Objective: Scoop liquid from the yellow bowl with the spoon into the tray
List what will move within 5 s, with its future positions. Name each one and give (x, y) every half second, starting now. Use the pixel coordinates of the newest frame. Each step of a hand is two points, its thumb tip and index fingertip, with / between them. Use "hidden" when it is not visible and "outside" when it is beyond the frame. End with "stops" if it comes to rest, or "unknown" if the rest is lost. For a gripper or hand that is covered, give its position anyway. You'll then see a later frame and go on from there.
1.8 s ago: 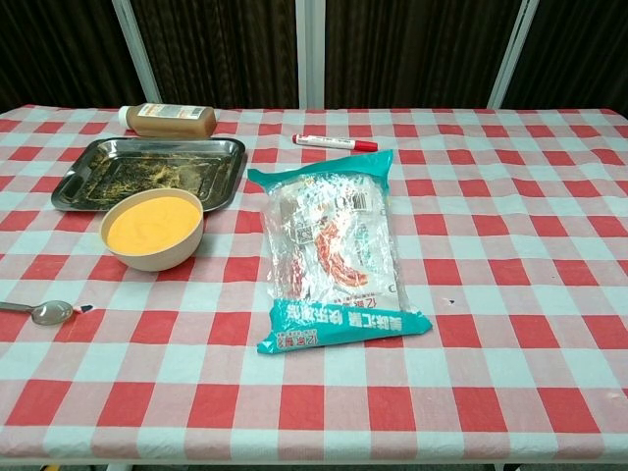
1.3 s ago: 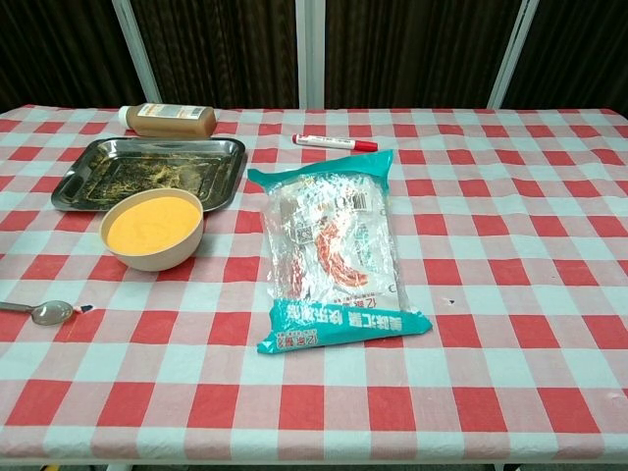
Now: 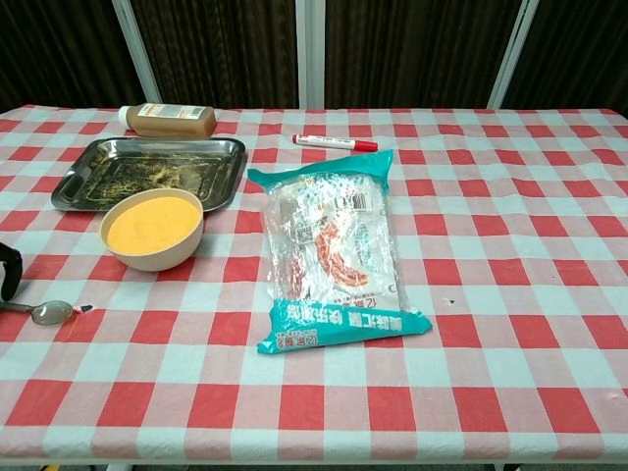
translucent gray spoon: (36, 311) (36, 311) (34, 311) (10, 290) (52, 190) (105, 204) (116, 214) (114, 217) stops
left robot hand: (0, 314)/(7, 297) (0, 313)/(4, 299) (0, 313)/(2, 300) (0, 284)/(0, 269) (25, 188)/(33, 175) (75, 201)/(82, 190) (91, 204)/(107, 189) (89, 201)/(109, 182) (83, 208)/(103, 192) (79, 215)/(97, 202) (79, 217)/(93, 205)

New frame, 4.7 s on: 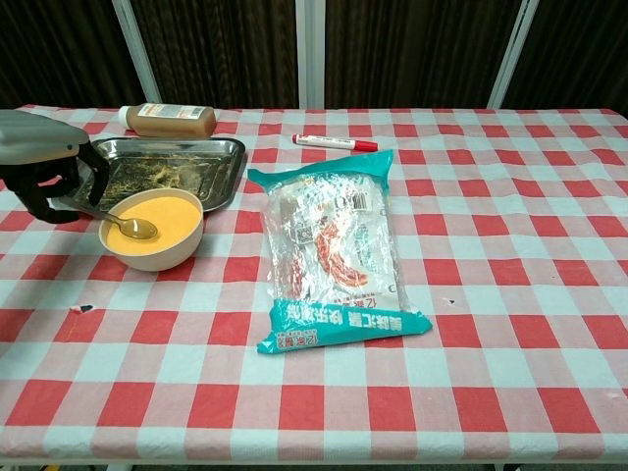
translucent gray spoon: (116, 220) (117, 220) (117, 220) (112, 208) (100, 191) (120, 194) (123, 196) (130, 207) (125, 196) (119, 188) (129, 196)
left robot hand: (77, 216)/(93, 203) (80, 218)/(92, 206) (83, 217)/(94, 208) (80, 202)/(90, 192) (65, 172)/(77, 163) (84, 172)/(96, 163) (87, 174)/(99, 164) (98, 191)/(110, 181) (92, 183)/(100, 174) (89, 165)/(102, 155) (108, 180)/(120, 171)

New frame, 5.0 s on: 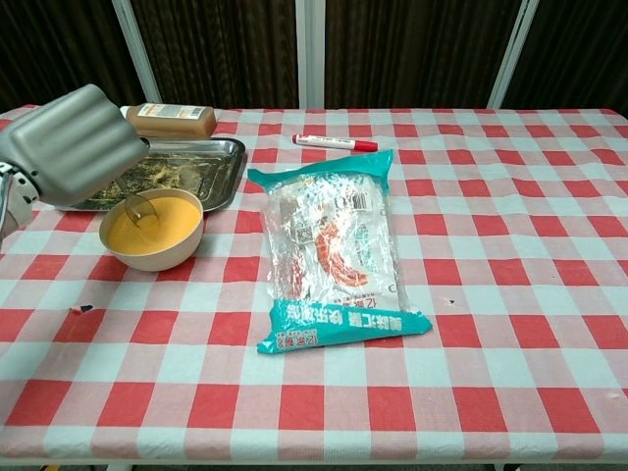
translucent gray spoon: (129, 196) (136, 209) (132, 206) (120, 191) (116, 179) (116, 178) (109, 186) (128, 172) (134, 127) (145, 149) (151, 174)
left robot hand: (108, 180)/(120, 171) (111, 192)/(123, 183) (99, 190)/(107, 181) (83, 180)/(91, 170) (85, 158)/(96, 148) (91, 154)/(104, 145) (89, 166)/(103, 157) (93, 143)/(104, 134) (101, 122)/(107, 111) (114, 151)/(117, 142) (117, 163)/(133, 132)

